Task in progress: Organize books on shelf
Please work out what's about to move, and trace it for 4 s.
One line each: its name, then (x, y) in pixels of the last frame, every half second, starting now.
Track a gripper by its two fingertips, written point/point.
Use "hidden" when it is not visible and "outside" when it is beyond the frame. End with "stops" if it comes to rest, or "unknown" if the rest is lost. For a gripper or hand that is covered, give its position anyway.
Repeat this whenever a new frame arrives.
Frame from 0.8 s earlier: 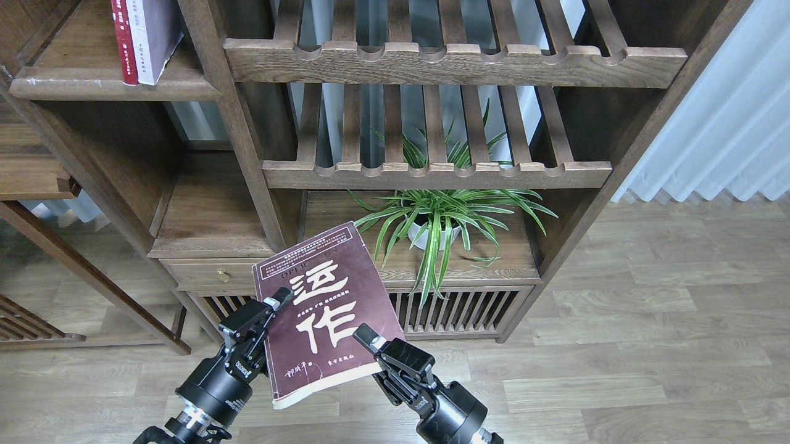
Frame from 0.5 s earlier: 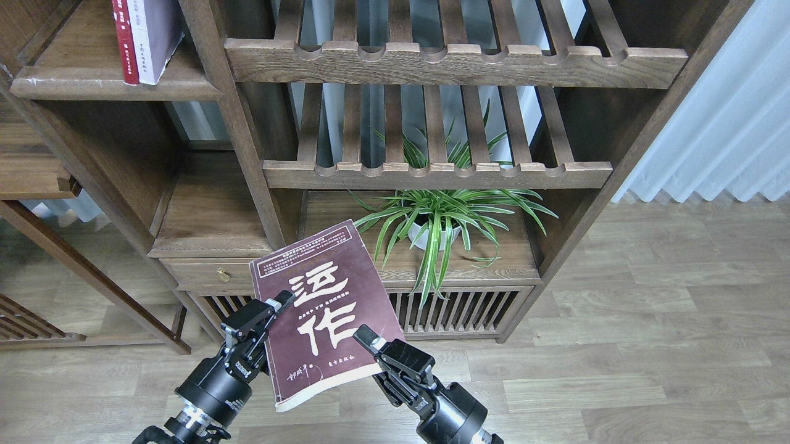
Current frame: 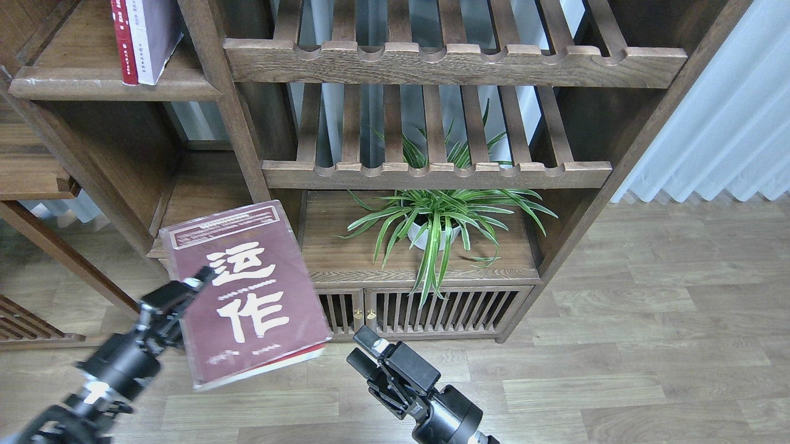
maroon paperback book: (244, 292) (50, 192) (3, 52) (18, 10) hidden (74, 19) (72, 25) stops
robot's left gripper: (214, 266)/(218, 269) (4, 164)/(10, 169) outside outside outside outside outside outside (71, 21)/(112, 81)
robot's right gripper: (373, 323)/(330, 370) (375, 327)/(333, 374) (378, 323)/(335, 370) (388, 314)/(344, 358) (388, 312)/(345, 356) (388, 312)/(345, 356) (389, 309)/(345, 353) (391, 300)/(347, 344) (396, 285)/(352, 328)

